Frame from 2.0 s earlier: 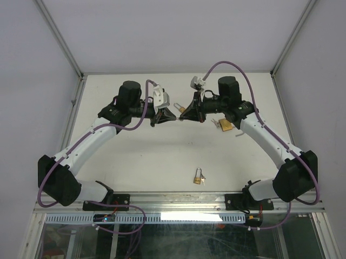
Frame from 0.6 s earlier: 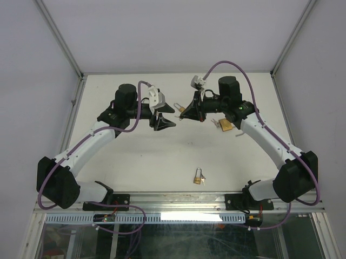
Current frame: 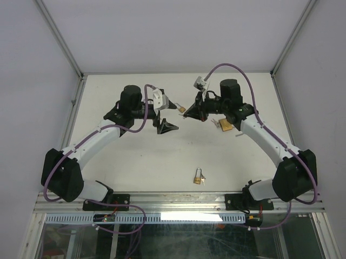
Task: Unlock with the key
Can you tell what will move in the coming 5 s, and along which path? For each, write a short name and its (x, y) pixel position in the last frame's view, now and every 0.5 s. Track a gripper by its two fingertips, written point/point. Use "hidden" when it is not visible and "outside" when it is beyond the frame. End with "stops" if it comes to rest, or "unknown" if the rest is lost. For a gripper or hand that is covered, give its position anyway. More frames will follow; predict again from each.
small brass padlock: (180, 108) (180, 108) (180, 108) (180, 108) (180, 109) (180, 116) (181, 119) (179, 121) (177, 122) (172, 116) (164, 109)
small silver key: (182, 116) (187, 129) (188, 133) stops
robot's left gripper: (177, 107)/(179, 127) (168, 105)/(174, 122) (166, 102)/(172, 119) (159, 99)/(167, 113) (158, 98)/(166, 113) (155, 99)/(163, 115) (155, 103)/(162, 119) (155, 104)/(162, 119) (155, 104)/(161, 121) (149, 94)/(156, 101) (155, 92)/(163, 98)
robot's right gripper: (184, 114)/(184, 114) (188, 130)/(188, 130) (184, 130)/(195, 126) (176, 107)/(189, 101) (179, 111)/(184, 108) (181, 117)/(182, 116) (183, 121)/(185, 119) (183, 122)/(186, 119) (180, 124)/(183, 121) (173, 117)/(176, 114) (162, 110)/(164, 107)

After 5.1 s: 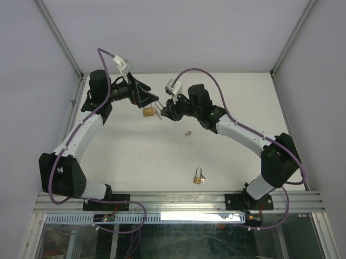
small brass padlock: (163, 108) (162, 112) (159, 115) hidden hidden hidden (135, 134) (136, 136) (139, 139) stops
robot's left gripper: (151, 88)/(159, 97) (146, 94)/(144, 114) (157, 105)/(152, 119) (155, 110)/(154, 114) (153, 114)/(153, 114) (130, 126)/(129, 126) (132, 130)/(131, 131) (135, 134)/(135, 135) (137, 137)/(138, 140) (139, 125)/(146, 140) (146, 110)/(160, 124)
robot's right gripper: (162, 112)/(164, 109) (165, 115)/(166, 112) (159, 118)/(160, 115) (159, 121)/(160, 118) (159, 122)/(160, 118) (172, 119)/(181, 105) (177, 122)/(188, 106) (179, 120)/(190, 104) (180, 120)/(191, 105) (183, 116)/(196, 103) (194, 119)/(200, 118)

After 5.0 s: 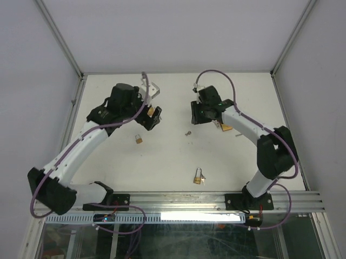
small silver key: (188, 133) (188, 133) (188, 135) (184, 129) (180, 124) (178, 117) (177, 117) (177, 118) (178, 119) (179, 116) (178, 111)
robot's left gripper: (146, 108)/(160, 121) (147, 110)/(163, 118) (147, 108)/(163, 116) (147, 108)/(163, 116) (151, 109)/(165, 119) (166, 113)/(170, 125) (175, 109)/(175, 120) (177, 116)/(177, 120) (178, 118)/(178, 119) (178, 113)/(178, 114) (176, 107)/(176, 107)
robot's right gripper: (193, 122)/(198, 121) (187, 131)/(193, 130) (187, 135)/(191, 134) (189, 135)/(189, 135) (181, 127)/(181, 127) (178, 119)/(178, 119) (178, 121)/(178, 121) (179, 122)/(179, 122) (179, 123)/(179, 123) (184, 116)/(185, 111) (188, 109)/(190, 104)

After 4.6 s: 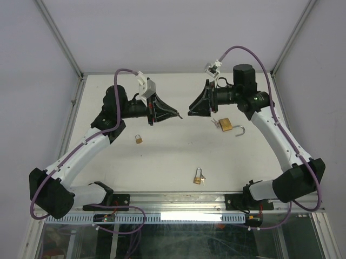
small silver key: (180, 115) (177, 109) (166, 121) (162, 126) (160, 129) (161, 133) (163, 137) (167, 145) (171, 150) (172, 149) (172, 147)
robot's left gripper: (178, 112)/(178, 113) (174, 106)/(175, 106) (164, 122)/(164, 123) (152, 122)/(153, 122) (156, 125)/(157, 126) (158, 130)/(158, 130) (160, 134)/(160, 134) (167, 146)/(167, 146) (168, 147)/(168, 147) stops
robot's right gripper: (188, 113)/(189, 108) (188, 104)/(189, 100) (192, 120)/(196, 117) (191, 131)/(193, 128) (168, 141)/(168, 139) (164, 133)/(165, 130) (169, 142)/(170, 135) (178, 159)/(179, 147) (172, 153)/(175, 140) (171, 152)/(173, 144) (173, 148)/(173, 148)

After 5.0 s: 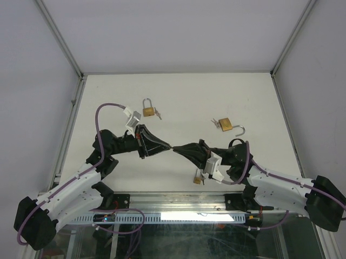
small silver key: (172, 147) (176, 151) (179, 152) (179, 152) (179, 150) (179, 148) (180, 148) stops
robot's left gripper: (170, 146)/(170, 146) (174, 147)/(176, 152) (173, 150)/(174, 161) (175, 146)/(175, 162) (177, 147)/(178, 153) (178, 149)/(178, 150) (178, 148)/(178, 149) (178, 148)/(178, 150) (178, 149)/(179, 150) (179, 149)/(179, 151) (174, 145)/(177, 164)
robot's right gripper: (173, 148)/(173, 148) (176, 150)/(176, 150) (184, 155)/(184, 155) (181, 150)/(181, 150) (179, 149)/(179, 149) (179, 149)/(180, 148) (182, 148)/(183, 148) (180, 148)/(181, 148) (181, 147)/(181, 147) (180, 148)/(180, 148) (184, 148)/(184, 148)

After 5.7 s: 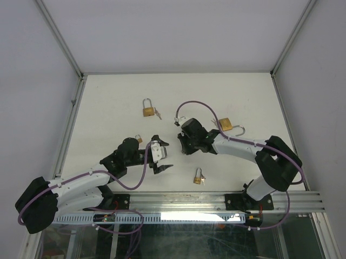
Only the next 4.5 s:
robot's right gripper: (183, 150)/(185, 149) (183, 146)/(186, 145) (185, 151)/(188, 149) (183, 151)/(186, 149) (181, 156)/(183, 154) (184, 150)/(187, 148) (182, 154)/(185, 153) (187, 162)/(190, 160) (188, 159)/(194, 157) (188, 164)/(193, 163)

